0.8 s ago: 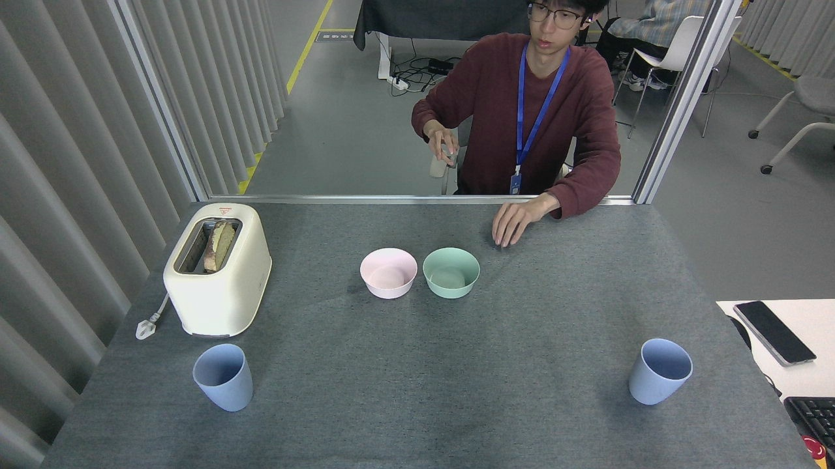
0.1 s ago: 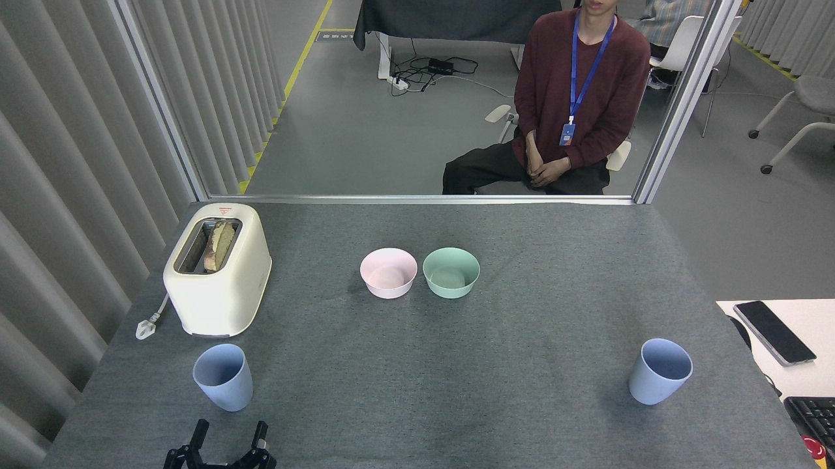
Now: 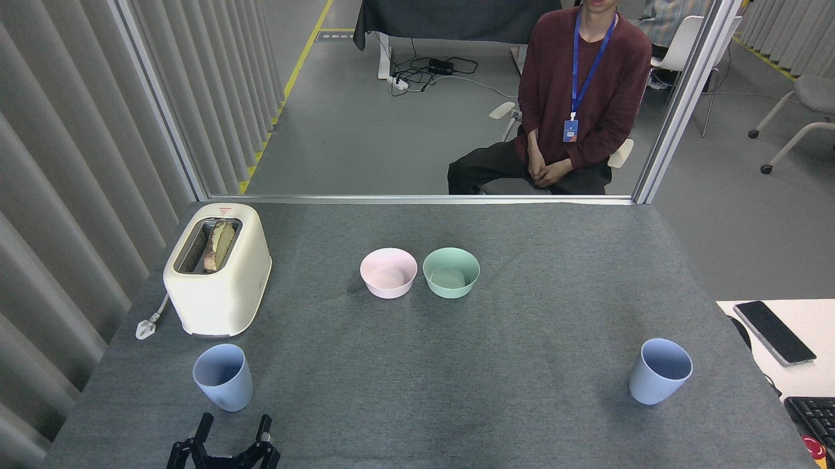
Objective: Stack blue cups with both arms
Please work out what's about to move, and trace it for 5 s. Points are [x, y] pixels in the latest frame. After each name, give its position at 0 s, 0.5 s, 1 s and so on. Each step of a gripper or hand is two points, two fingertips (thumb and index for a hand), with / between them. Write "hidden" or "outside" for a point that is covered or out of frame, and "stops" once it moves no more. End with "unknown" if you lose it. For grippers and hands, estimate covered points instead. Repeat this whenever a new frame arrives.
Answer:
blue cup: [223, 378] [223, 378] [223, 378] [236, 373] [323, 387] [429, 425] [438, 439] [431, 439] [423, 440] stops
hand on the left: [544, 171]/[538, 180] [558, 159]/[552, 167] [570, 150]/[564, 158] [576, 148]/[571, 157] stops
hand on the right: [541, 171]/[535, 182] [557, 158]/[550, 168] [570, 149]/[564, 158] [578, 149]/[571, 157] stops
robot's left gripper: [207, 411]/[260, 412] [200, 410]/[254, 408] [199, 390]/[252, 385] [225, 361]/[242, 360] [341, 361]/[359, 368] [419, 400]/[460, 435] [420, 421]/[463, 460] [403, 426]/[447, 465] [366, 427]/[409, 464] [279, 413]/[326, 436] [159, 429]/[214, 425]
robot's right gripper: outside outside outside outside outside outside outside outside outside/[624, 465] outside/[621, 464] outside/[634, 467]

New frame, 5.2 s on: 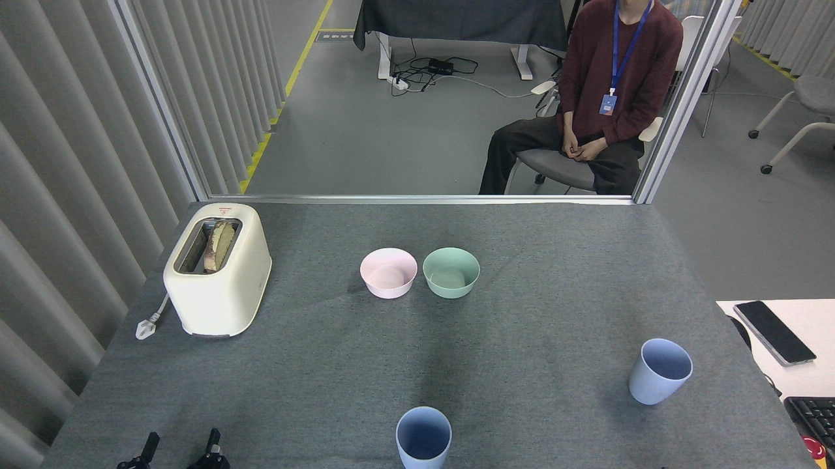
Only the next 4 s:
blue cup: [660, 371] [660, 371] [660, 371] [634, 355] [522, 358] [424, 395] [431, 405] [430, 412] [429, 417]
robot's left gripper: [153, 430]/[209, 425] [149, 421]/[205, 416] [147, 420]/[204, 414] [145, 416]/[202, 411] [146, 416]/[203, 411] [141, 420]/[199, 416] [135, 422]/[194, 418] stops
robot's right gripper: outside/[671, 465] [705, 394]/[646, 388] [698, 375]/[641, 369] [664, 342]/[639, 341] [505, 306]/[483, 320] [417, 374]/[397, 393] [435, 376]/[415, 393] [432, 382]/[412, 400] [451, 373]/[398, 418]

